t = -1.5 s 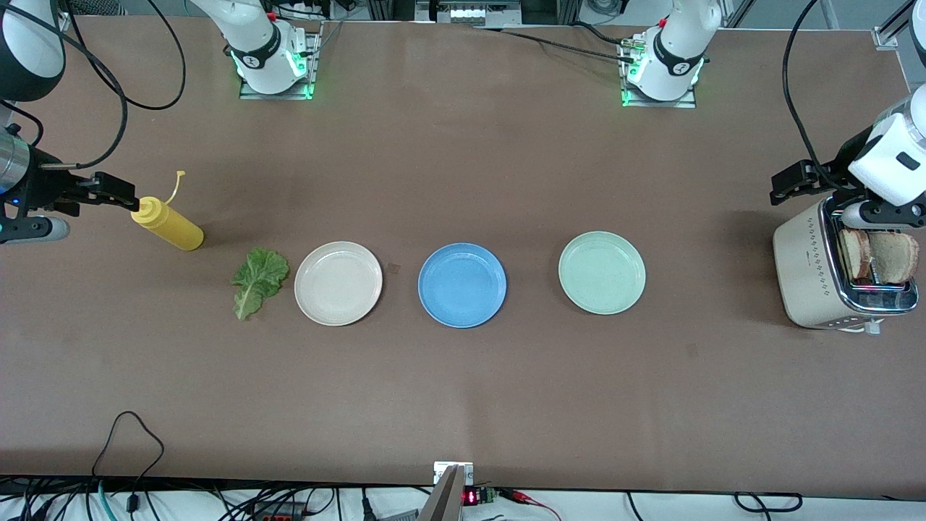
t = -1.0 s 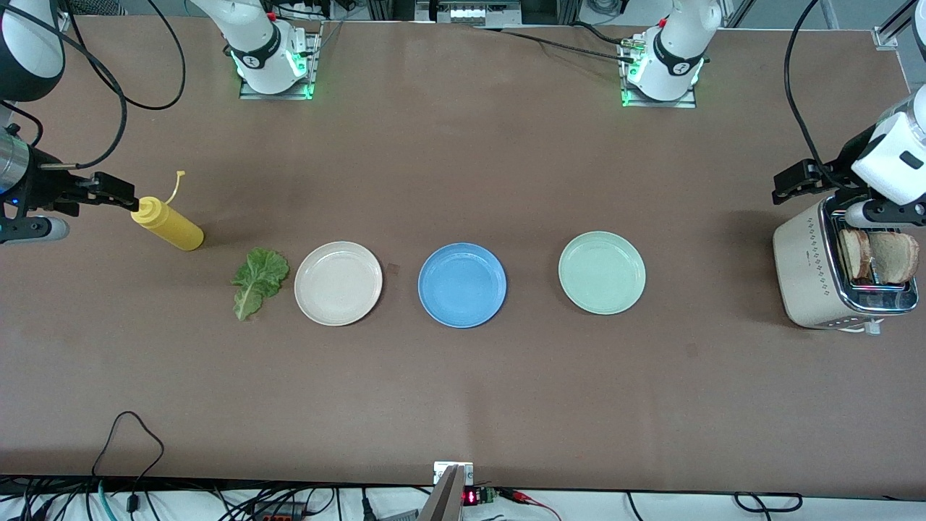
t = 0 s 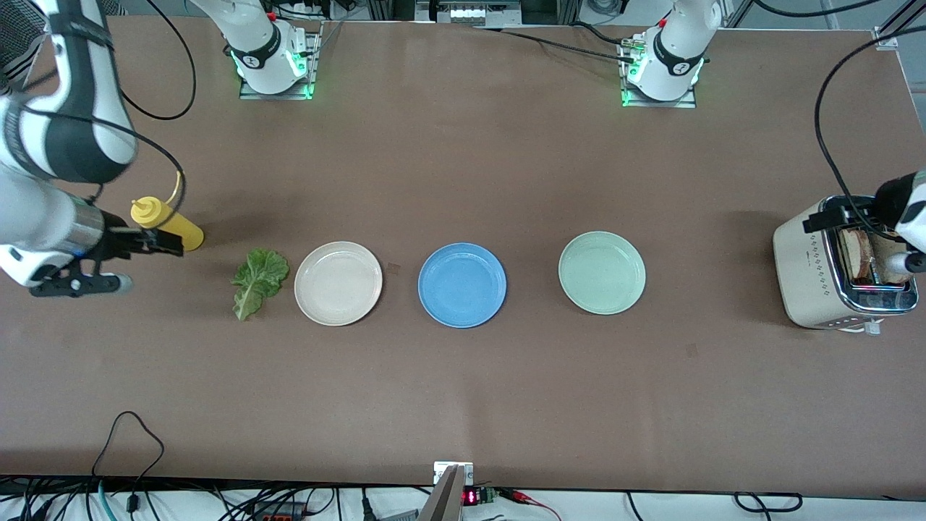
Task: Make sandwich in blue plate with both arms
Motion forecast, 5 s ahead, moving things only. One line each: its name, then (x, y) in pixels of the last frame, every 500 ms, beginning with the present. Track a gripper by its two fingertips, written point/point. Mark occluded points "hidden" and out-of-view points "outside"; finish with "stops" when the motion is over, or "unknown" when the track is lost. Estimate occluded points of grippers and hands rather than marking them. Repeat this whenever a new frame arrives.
green lettuce leaf: (259, 279) (259, 279) (259, 279) (259, 279) (259, 278) (261, 276) (252, 270) (229, 242) (210, 215) (200, 201) (204, 196)
slice of bread: (855, 255) (855, 255) (855, 255) (855, 255) (855, 255) (855, 255) (855, 255) (857, 255) (859, 256) (869, 241) (797, 232)
robot's left gripper: (807, 226)/(857, 219) (833, 230)/(883, 226) (833, 232)/(883, 228) (836, 239)/(885, 236) (835, 239)/(875, 237) (838, 238)/(872, 237) (840, 238)/(867, 236) (852, 235)/(864, 235) (856, 236)/(860, 236) (887, 219)/(892, 218) (823, 207)/(828, 208)
robot's right gripper: (129, 254)/(177, 251) (189, 282)/(230, 281) (215, 292)/(253, 297) (222, 295)/(258, 302) (235, 298)/(254, 301) (245, 301)/(247, 301) (235, 296)/(237, 296) (204, 266)/(206, 267) (186, 245)/(189, 245) (174, 229)/(176, 229) (178, 226)/(180, 226)

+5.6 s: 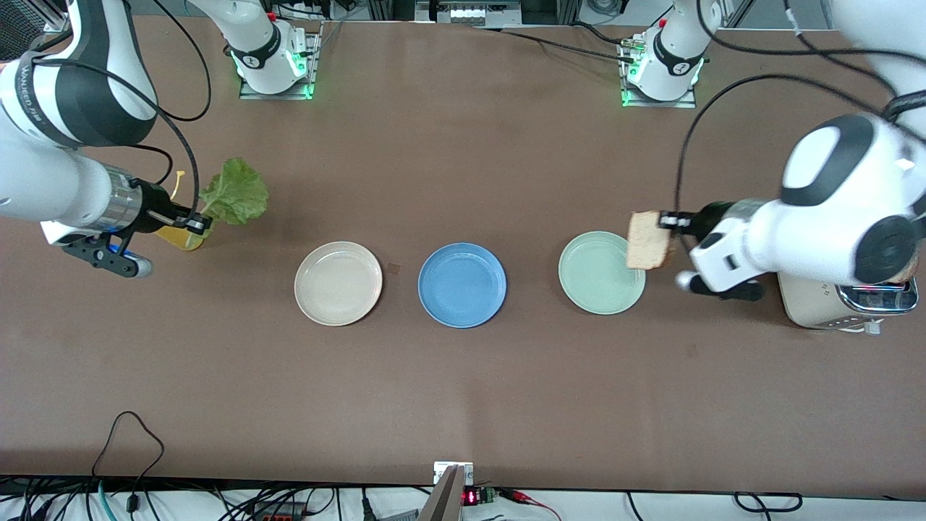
green lettuce leaf: (233, 195) (282, 192) (288, 191) (291, 191) (294, 191) (294, 191) (294, 191) (294, 191) (294, 191) (340, 208) (387, 226)
slice of bread: (648, 240) (549, 263) (488, 282) (470, 279) (453, 275) (453, 276) (451, 280) (451, 284) (461, 288) stops
robot's left gripper: (658, 219)/(662, 220) (556, 243)/(560, 243) (491, 259)/(495, 260) (464, 258)/(467, 258) (455, 252)/(458, 252) (454, 254)/(457, 254) (453, 259)/(456, 259) (452, 261)/(456, 261) (459, 272)/(482, 271) (492, 292)/(525, 286) (584, 303)/(622, 297)
robot's right gripper: (205, 222)/(207, 223) (249, 214)/(251, 215) (257, 212)/(259, 213) (263, 211)/(265, 212) (263, 212)/(265, 213) (263, 212)/(265, 213) (263, 211)/(265, 213) (263, 211)/(265, 213) (264, 211)/(265, 213) (278, 209)/(279, 210) (331, 231)/(332, 233)

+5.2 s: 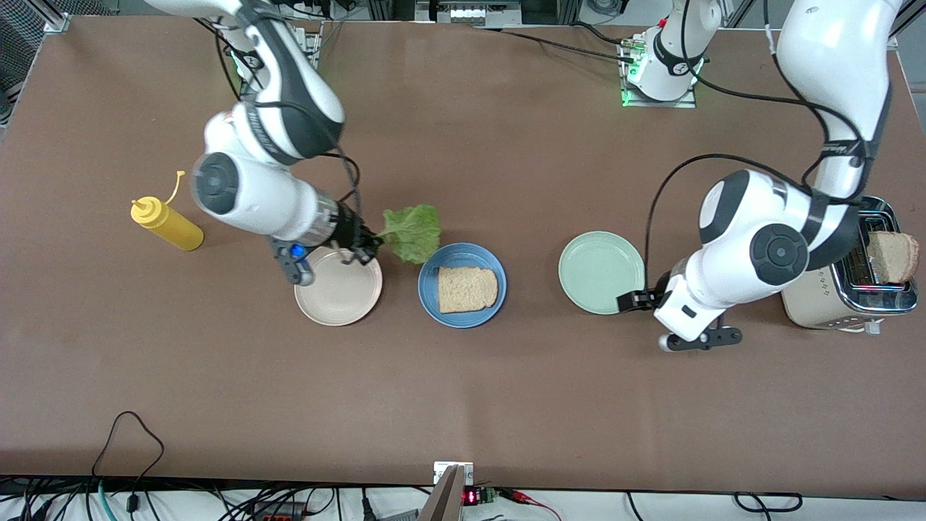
green lettuce leaf: (409, 234) (450, 254) (458, 271) (453, 279) stops
robot's left gripper: (626, 306)/(669, 301) (726, 290)/(780, 287) (768, 266)/(830, 265) (766, 256)/(826, 255) (768, 264)/(826, 263) (767, 240)/(823, 239) (762, 223)/(817, 222) (758, 220)/(813, 218) (761, 220)/(816, 219) (764, 219)/(820, 217) (773, 206)/(830, 204)
robot's right gripper: (378, 242)/(379, 244) (422, 264)/(423, 266) (430, 271)/(431, 274) (430, 273)/(437, 286) (413, 271)/(433, 303) (331, 247)/(360, 278) (244, 217)/(283, 240) (153, 200)/(193, 212) (113, 187)/(155, 187) (92, 198)/(133, 186) (65, 198)/(102, 173)

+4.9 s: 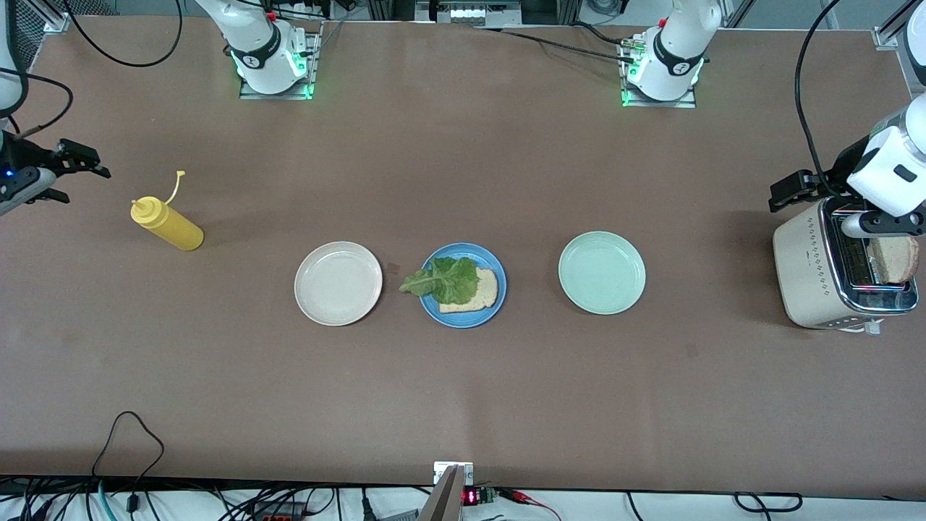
robot's right gripper: (68, 198)/(105, 175) (72, 203)/(100, 168) (106, 205)/(122, 168) (137, 204)/(149, 168) (150, 222)/(162, 188) (151, 237)/(164, 203) (157, 250)/(170, 215) (166, 254)/(178, 219) (179, 256)/(189, 220) (192, 258)/(200, 222) (200, 254)/(205, 230)

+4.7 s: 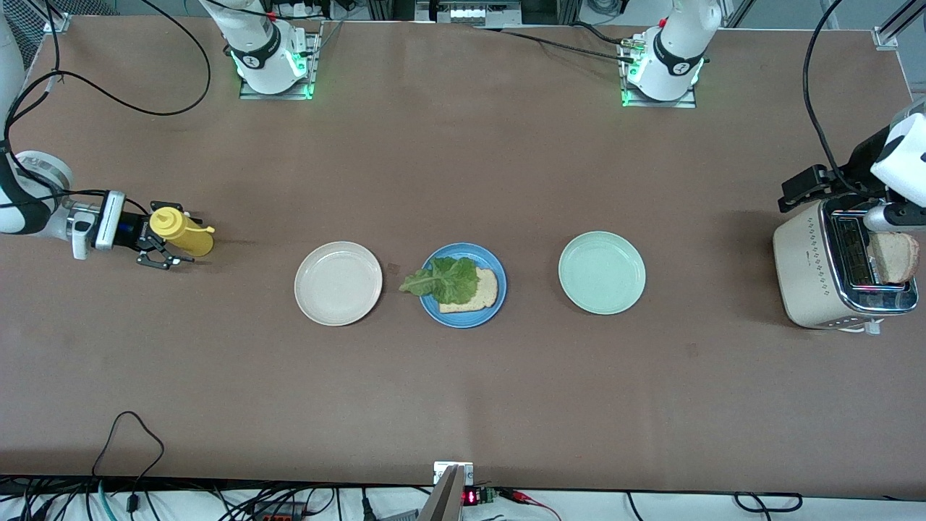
yellow squeeze bottle: (181, 232) (182, 237) (186, 242) (206, 244) (226, 246) (250, 248) (286, 250) (316, 248) (341, 252) (358, 262) (374, 272)
robot's right gripper: (194, 259)/(202, 223) (200, 254)/(205, 230) (202, 260)/(206, 238) (208, 265)/(209, 241) (229, 267)/(229, 241) (254, 272)/(252, 247) (284, 274)/(281, 248) (312, 272)/(309, 247) (331, 272)/(328, 248) (353, 281)/(352, 256) (366, 294)/(367, 270)

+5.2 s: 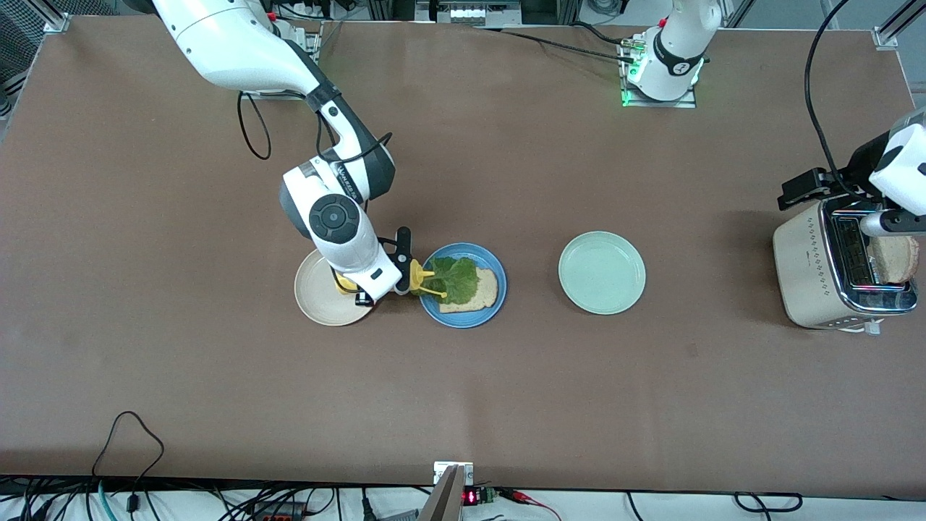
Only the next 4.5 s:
yellow squeeze bottle: (382, 276) (384, 275) (375, 280) (335, 283) (271, 274) (189, 245) (152, 226) (130, 213) (146, 217) (151, 220)
robot's left gripper: (781, 205)/(837, 203) (777, 210)/(831, 208) (776, 210)/(830, 208) (772, 211)/(827, 209) (771, 210)/(827, 209) (771, 210)/(826, 209) (769, 215)/(824, 214) (770, 222)/(824, 220) (791, 230)/(844, 228) (826, 243)/(881, 249)
robot's right gripper: (370, 295)/(371, 272) (372, 295)/(373, 271) (362, 300)/(363, 276) (338, 308)/(340, 283) (267, 294)/(268, 266) (199, 270)/(195, 243) (163, 245)/(161, 221) (153, 233)/(154, 212) (169, 235)/(171, 215) (173, 237)/(176, 219)

